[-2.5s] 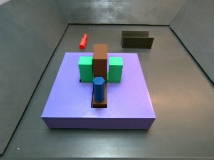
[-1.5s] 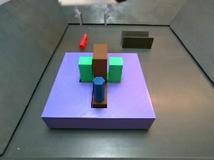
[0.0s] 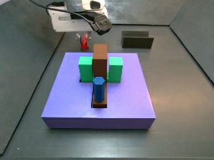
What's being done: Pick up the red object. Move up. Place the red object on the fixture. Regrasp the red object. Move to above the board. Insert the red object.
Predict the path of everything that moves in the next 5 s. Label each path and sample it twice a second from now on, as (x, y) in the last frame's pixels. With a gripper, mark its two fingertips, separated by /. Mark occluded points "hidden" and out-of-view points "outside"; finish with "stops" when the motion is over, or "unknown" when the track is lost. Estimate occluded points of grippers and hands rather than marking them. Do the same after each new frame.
red peg: (85, 42) (84, 42) (84, 42) (82, 42) (81, 32) (91, 27) (101, 23) (111, 23) (120, 24) (128, 25) (135, 28)
gripper: (89, 45)/(80, 46) (89, 45)/(80, 45) (88, 45)/(79, 45) (87, 44)/(78, 44) (86, 33)/(76, 34) (96, 28)/(86, 28) (106, 22)/(96, 22) (116, 22)/(106, 22) (126, 22)/(115, 22) (134, 21)/(123, 21) (141, 21)/(130, 23)

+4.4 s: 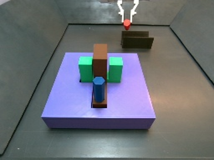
red peg: (127, 25) (134, 27) (140, 29) (143, 30) (144, 31) (146, 32) (147, 33) (146, 34) stops
gripper: (132, 22)/(121, 23) (140, 20)/(129, 21) (147, 26)/(137, 27) (150, 26)/(140, 28) (150, 27)/(140, 29) (151, 27)/(141, 29) (154, 30)/(144, 32) (153, 30)/(143, 32) (158, 30)/(136, 34) (161, 26)/(139, 30) (163, 20)/(141, 23)

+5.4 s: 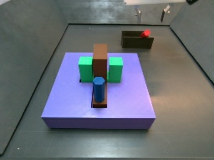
gripper: (162, 20)/(140, 22) (158, 20)/(136, 21) (158, 21)/(136, 24) (159, 24)/(137, 27) (160, 31)/(138, 34) (154, 33)/(144, 34) (151, 35)/(142, 36) (152, 35)/(142, 36) (152, 31)/(142, 33) outside outside

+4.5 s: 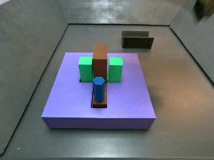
red peg: hidden hidden hidden hidden hidden hidden hidden (125, 4) (120, 16) (112, 31) (107, 37)
gripper: outside outside outside outside outside outside outside outside (128, 8)/(113, 5) (119, 27)/(106, 24) (113, 32)/(101, 28)

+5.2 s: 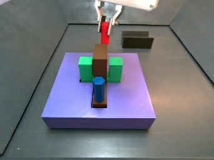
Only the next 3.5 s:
red peg: (105, 39) (102, 39) (100, 39) (100, 39) (104, 41) (101, 45) (102, 49) (102, 53)
gripper: (112, 34)/(99, 31) (108, 34)/(95, 31) (106, 35)/(93, 31) (106, 35)/(94, 31) (111, 37)/(98, 34) (108, 41)/(96, 38) (109, 47)/(97, 44) (109, 50)/(97, 47)

